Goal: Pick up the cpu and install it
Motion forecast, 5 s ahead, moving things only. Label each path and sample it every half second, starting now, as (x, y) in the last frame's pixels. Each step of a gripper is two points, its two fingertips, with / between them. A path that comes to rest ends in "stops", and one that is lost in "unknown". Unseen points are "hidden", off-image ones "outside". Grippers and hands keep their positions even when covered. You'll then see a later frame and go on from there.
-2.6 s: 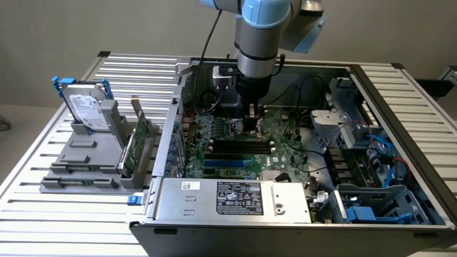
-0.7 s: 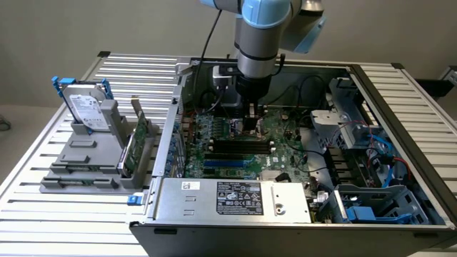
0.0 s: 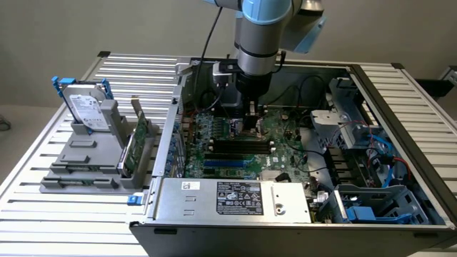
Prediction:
gripper: (245, 115)/(247, 130) (245, 115)/(247, 130) (245, 115)/(247, 130) (245, 115)/(247, 130) (246, 113)/(247, 128) (247, 111)/(249, 126) (252, 112)/(253, 128) (255, 114)/(256, 125) (257, 114)/(258, 118) (262, 115)/(262, 116) (268, 116)/(268, 116)

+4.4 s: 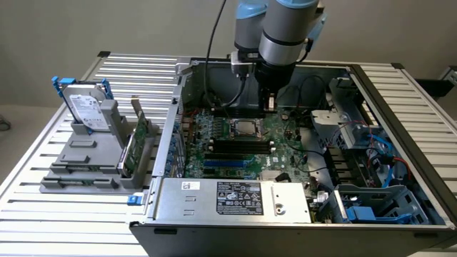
gripper: (261, 115)/(261, 116) (267, 116)/(267, 116) (275, 115)/(275, 115) (283, 112)/(283, 112) (289, 113)/(289, 113) (292, 116)/(293, 116) (293, 118)/(293, 119) (292, 119)/(293, 119) (291, 116)/(291, 117) (289, 116)/(289, 116) (285, 115)/(285, 115)

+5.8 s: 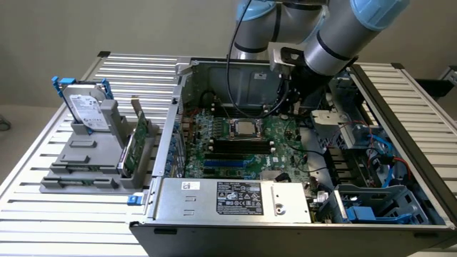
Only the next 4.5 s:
gripper: (275, 113)/(275, 113) (270, 111)/(270, 111) (265, 109)/(265, 109) (259, 107)/(259, 107) (247, 108)/(247, 109) (234, 110)/(234, 110) (232, 112)/(232, 113) (232, 115)/(232, 115) (232, 118)/(232, 118) (233, 120)/(233, 120)

